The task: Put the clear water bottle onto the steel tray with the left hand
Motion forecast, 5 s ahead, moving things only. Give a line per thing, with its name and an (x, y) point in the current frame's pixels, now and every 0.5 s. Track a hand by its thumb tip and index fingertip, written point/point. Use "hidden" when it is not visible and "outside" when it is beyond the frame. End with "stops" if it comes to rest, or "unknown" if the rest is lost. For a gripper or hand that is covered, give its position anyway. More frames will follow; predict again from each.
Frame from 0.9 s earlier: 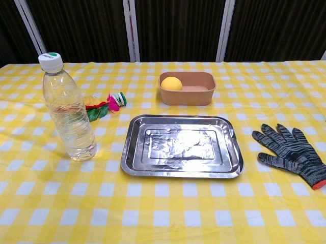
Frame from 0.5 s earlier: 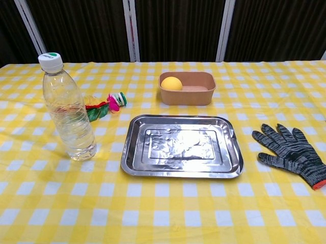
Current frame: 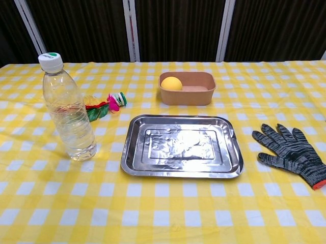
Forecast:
clear water bottle: (67, 109) (67, 109) (67, 109) (64, 107) (97, 80) (96, 23) (92, 49) (93, 33) (73, 36) (138, 73) (125, 71)
left robot hand: outside (23, 137)/(42, 101) (71, 132)/(81, 100) (83, 128)/(90, 111) (118, 102)/(124, 89) (117, 36)/(127, 25) (110, 68)/(120, 56) (111, 42)/(122, 37) (93, 54)/(105, 45) (158, 96)/(164, 84) (144, 97)/(149, 83)

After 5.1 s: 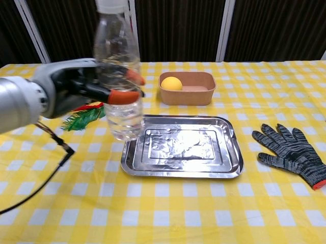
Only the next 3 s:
clear water bottle: (119, 69) (63, 84) (105, 95) (176, 97) (181, 107) stops
left robot hand: (138, 96)/(144, 82) (82, 105)/(92, 93) (122, 118)/(129, 104) (192, 117)/(191, 103) (196, 125)/(194, 110) (190, 146)/(182, 106) (102, 127)/(108, 77)

